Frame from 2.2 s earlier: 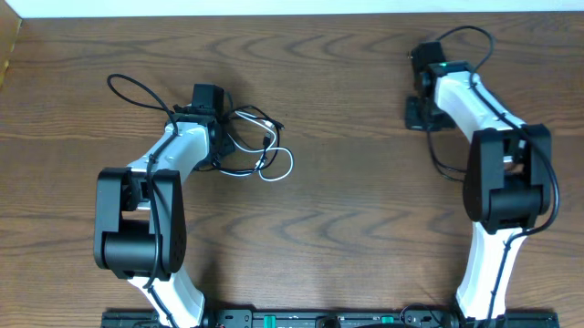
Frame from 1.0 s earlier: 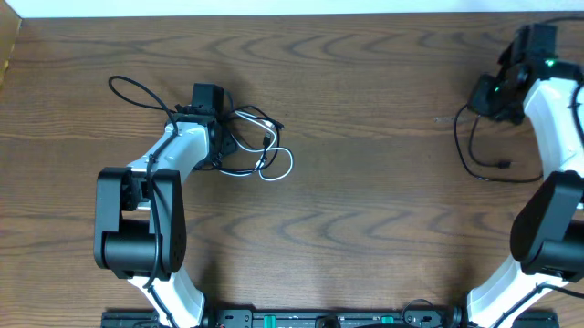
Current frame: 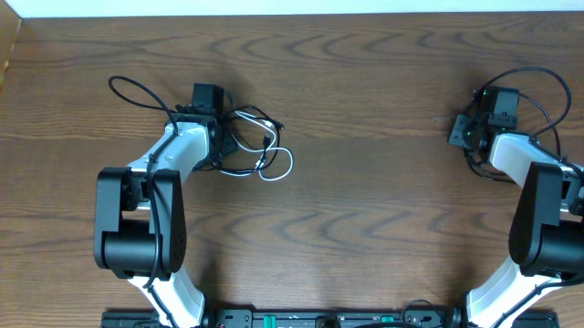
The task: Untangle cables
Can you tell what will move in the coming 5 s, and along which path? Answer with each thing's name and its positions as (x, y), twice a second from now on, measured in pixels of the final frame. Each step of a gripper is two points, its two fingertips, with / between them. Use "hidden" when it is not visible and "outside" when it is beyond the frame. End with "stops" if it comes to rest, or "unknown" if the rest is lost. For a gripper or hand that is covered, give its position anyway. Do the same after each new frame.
long black cable: (511, 140) (523, 161) (526, 161) (526, 161) (526, 161) (526, 161) (529, 162) (533, 162) stops
thin black cable: (247, 142) (247, 142) (247, 142) (247, 142) (247, 142) (247, 142) (247, 142) (247, 142) (247, 142) (258, 145) (285, 151)
white cable: (255, 149) (255, 149) (255, 149) (255, 149) (255, 149) (255, 149) (255, 149) (255, 149) (255, 149) (264, 152) (288, 159)
robot's left gripper: (200, 158)/(224, 147) (200, 158)/(224, 147) (202, 158)/(226, 147) (205, 158)/(229, 147) (206, 158)/(230, 147) (206, 158)/(230, 147) (206, 158)/(230, 147) (206, 158)/(230, 147) (206, 158)/(230, 146) (213, 154)/(225, 149) (229, 151)/(230, 151)
robot's right gripper: (458, 129)/(465, 131) (481, 140)/(481, 140) (506, 121)/(506, 121) (483, 126)/(488, 128) (480, 132)/(494, 138) (476, 136)/(484, 140) (490, 136)/(490, 136) (509, 121)/(509, 121) (510, 111)/(519, 121) (485, 106)/(500, 119) (419, 100)/(436, 107)

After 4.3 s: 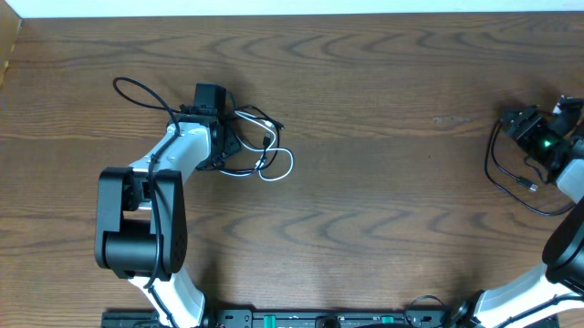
thin black cable: (247, 142) (274, 148) (301, 154) (328, 160) stops
white cable: (255, 149) (279, 156) (303, 163) (327, 170) stops
robot's left gripper: (207, 157)/(230, 147) (220, 152)/(222, 151) (253, 156)/(254, 155) (289, 168)/(291, 168) (279, 169)/(295, 167) (266, 150)/(284, 148) (267, 142)/(285, 141) (275, 148)/(292, 147) stops
robot's right gripper: (504, 110)/(519, 125) (440, 101)/(456, 110) (397, 99)/(416, 103) (384, 99)/(405, 103) (384, 99)/(406, 103) (381, 124)/(395, 131) (357, 158)/(370, 167) (355, 178)/(375, 185) (357, 201)/(378, 204) (356, 202)/(375, 205) (381, 211)/(401, 212)

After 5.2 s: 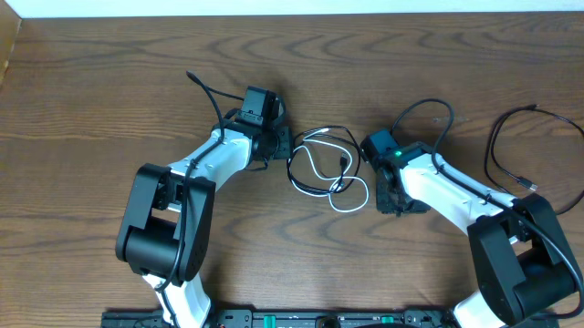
thin black cable: (328, 160) (328, 160) (328, 160) (328, 160) (328, 160) (328, 160) (327, 160) (326, 160) (322, 162) (314, 161) (308, 160)
white cable: (328, 172) (328, 172) (328, 172) (328, 172) (328, 172) (328, 172) (327, 171) (326, 171) (322, 175) (315, 175) (308, 174)
robot's left gripper: (277, 147)/(294, 146) (280, 150)/(290, 149) (279, 153)/(291, 152) (278, 153)/(294, 151) (279, 153)/(290, 151) (277, 152)/(288, 151) (241, 140)/(242, 140) stops
robot's right gripper: (394, 204)/(414, 204) (375, 189)/(401, 191) (358, 188)/(384, 187) (352, 184)/(376, 183) (355, 188)/(375, 187) (360, 174)/(371, 174) (348, 156)/(348, 156) (323, 166)/(325, 166) (299, 174)/(314, 172) (277, 168)/(277, 168) (266, 139)/(268, 138)

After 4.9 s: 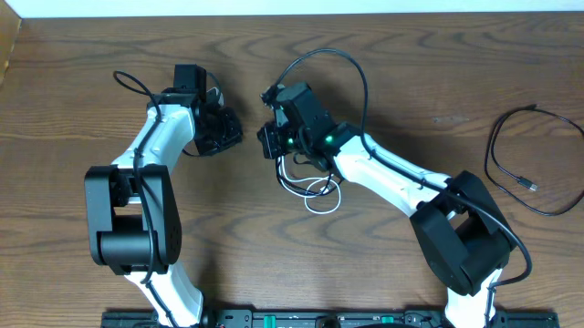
thin black cable: (308, 160) (308, 160) (308, 160) (299, 151) (288, 140) (284, 132) (287, 134) (287, 135) (286, 130) (285, 124) (268, 110)
white cable: (308, 174) (308, 174) (308, 174) (298, 163) (284, 150) (281, 141) (289, 142) (292, 142) (291, 137) (290, 131) (278, 116)
robot's left gripper: (239, 140)/(240, 139) (237, 139)/(241, 137) (236, 139)/(243, 135) (235, 139)/(244, 134) (234, 140)/(245, 134) (232, 141)/(247, 133) (221, 143)/(244, 131) (223, 142)/(246, 128) (225, 139)/(248, 121) stops
robot's right gripper: (260, 135)/(260, 135) (276, 149)/(290, 145) (268, 157)/(285, 151) (280, 159)/(280, 159) (254, 115)/(254, 115) (253, 109)/(253, 109) (276, 120)/(276, 120) (280, 115)/(280, 115) (278, 114)/(278, 114) (274, 107)/(274, 107) (254, 74)/(254, 74)

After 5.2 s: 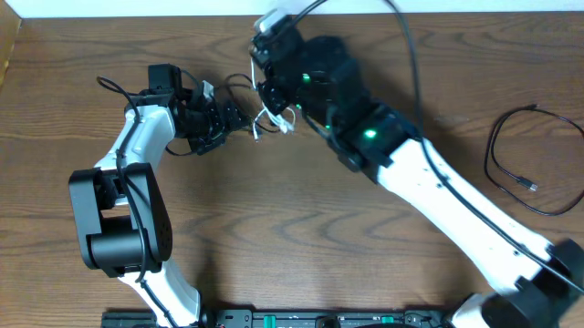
thin black cable: (257, 101) (261, 87) (266, 91) (267, 93) (266, 102) (265, 116) (263, 129) (267, 128) (276, 121) (278, 132) (279, 135)
white cable: (271, 108) (296, 99) (302, 105) (305, 111) (305, 115) (303, 119) (301, 123) (306, 122) (324, 118) (304, 127) (293, 136)
robot's left gripper: (225, 138)/(249, 122) (225, 138)/(249, 122) (226, 138)/(248, 122) (226, 138)/(248, 122) (226, 138)/(248, 122) (226, 138)/(248, 122) (226, 138)/(248, 122) (226, 138)/(248, 122) (226, 138)/(248, 122) (241, 136)/(264, 124) (232, 137)/(264, 125)
robot's right gripper: (254, 52)/(254, 52) (267, 42)/(267, 42) (283, 38)/(283, 38) (284, 40)/(284, 40) (291, 49)/(291, 49) (289, 72)/(289, 72) (284, 84)/(284, 84) (313, 81)/(313, 81) (352, 81)/(352, 81) (295, 93)/(295, 93) (273, 116)/(273, 116)

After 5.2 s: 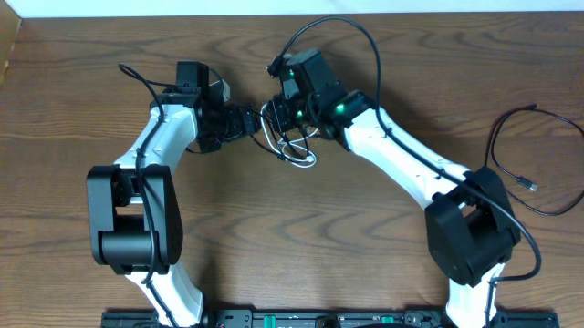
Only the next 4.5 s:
white cable: (289, 140) (286, 152) (286, 153) (286, 152) (287, 148) (289, 144) stops
robot's left gripper: (226, 138)/(259, 126) (223, 138)/(257, 126) (223, 138)/(257, 126) (223, 138)/(257, 126) (223, 138)/(257, 126) (223, 138)/(257, 126) (223, 138)/(257, 126) (223, 138)/(257, 126) (217, 140)/(252, 128) (201, 146)/(229, 135)
robot's right gripper: (268, 107)/(268, 107) (263, 113)/(266, 111) (252, 135)/(260, 129) (252, 142)/(256, 138) (257, 120)/(257, 120) (276, 100)/(276, 100) (306, 102)/(306, 102) (315, 103)/(333, 100) (310, 107)/(336, 103) (310, 111)/(339, 106)

